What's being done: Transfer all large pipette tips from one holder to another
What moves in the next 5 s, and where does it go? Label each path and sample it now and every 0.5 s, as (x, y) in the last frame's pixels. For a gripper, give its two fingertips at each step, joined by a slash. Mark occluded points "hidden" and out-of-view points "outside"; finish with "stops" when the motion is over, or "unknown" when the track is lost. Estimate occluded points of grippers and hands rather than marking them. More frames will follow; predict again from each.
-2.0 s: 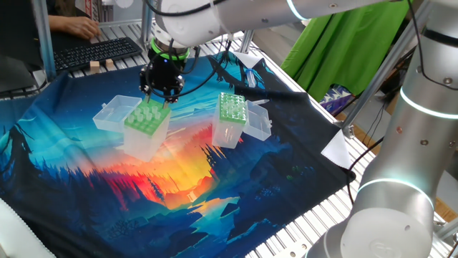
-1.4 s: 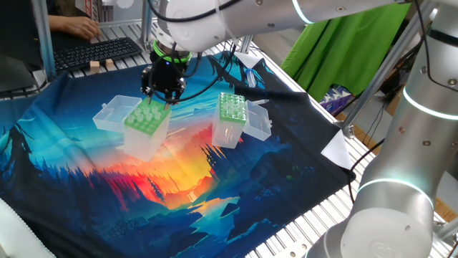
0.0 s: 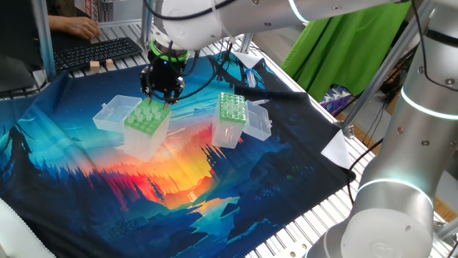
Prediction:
large translucent pipette tip: (152, 129) (152, 129) (152, 129) (152, 129) (152, 129) (152, 129) (152, 128) (153, 122) (154, 112) (156, 100) (159, 90)
gripper: (152, 104)/(161, 107) (150, 103)/(163, 107) (150, 104)/(163, 109) (149, 105)/(162, 110) (152, 108)/(158, 110) (152, 109)/(157, 111) (153, 108)/(156, 109) (153, 103)/(157, 104) (155, 94)/(158, 95) (157, 85)/(160, 86) (159, 77)/(163, 78)

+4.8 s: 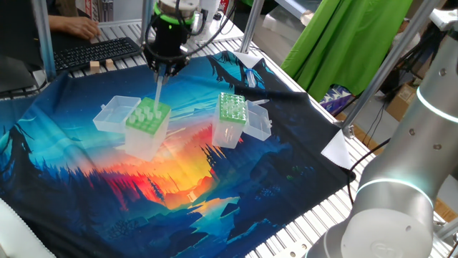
large translucent pipette tip: (157, 93) (162, 84) (168, 74) (176, 68) (185, 66) (188, 65) (188, 65) (188, 66) (188, 66) (188, 66) (193, 65)
gripper: (159, 79)/(162, 80) (162, 70)/(165, 71) (167, 60)/(171, 61) (176, 57)/(180, 58) (185, 55)/(189, 55) (187, 55)/(190, 56) (187, 56)/(190, 56) (186, 55)/(190, 56) (187, 56)/(190, 56) (187, 56)/(191, 56) (189, 53)/(193, 54)

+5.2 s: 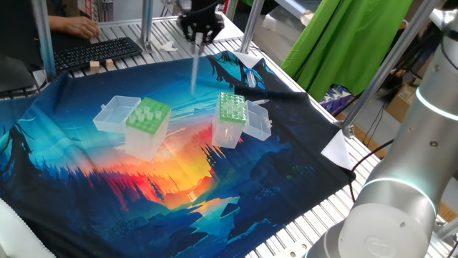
large translucent pipette tip: (195, 64) (211, 73) (222, 80) (227, 86) (226, 86) (226, 86) (226, 86) (227, 86) (230, 88) (232, 90) (232, 91)
gripper: (194, 53)/(197, 53) (210, 57)/(214, 58) (224, 64)/(227, 64) (229, 68)/(232, 69) (228, 69)/(232, 69) (228, 69)/(231, 69) (228, 69)/(231, 69) (229, 70)/(233, 70) (232, 73)/(235, 74) (233, 75)/(236, 75) (233, 77)/(236, 78)

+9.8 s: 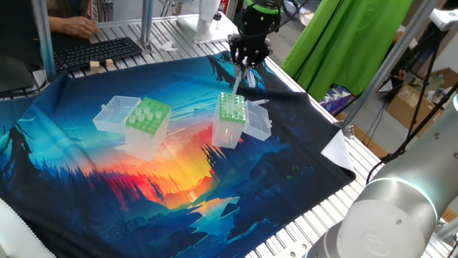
large translucent pipette tip: (235, 89) (235, 91) (233, 95) (231, 101) (229, 105) (225, 123) stops
gripper: (237, 75)/(240, 76) (236, 78)/(240, 79) (234, 80)/(238, 81) (233, 84)/(236, 85) (232, 89)/(235, 90) (230, 88)/(235, 90) (228, 88)/(236, 90) (228, 88)/(236, 90) (228, 88)/(236, 90) (228, 88)/(236, 90) (237, 86)/(241, 87)

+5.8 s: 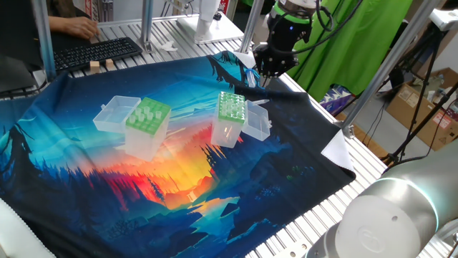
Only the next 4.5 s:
gripper: (261, 86)/(261, 86) (250, 86)/(250, 86) (231, 84)/(231, 84) (213, 84)/(213, 84) (212, 83)/(212, 83) (212, 84)/(212, 84) (211, 82)/(211, 82) (212, 83)/(212, 83) (200, 81)/(200, 81) (181, 81)/(188, 84)

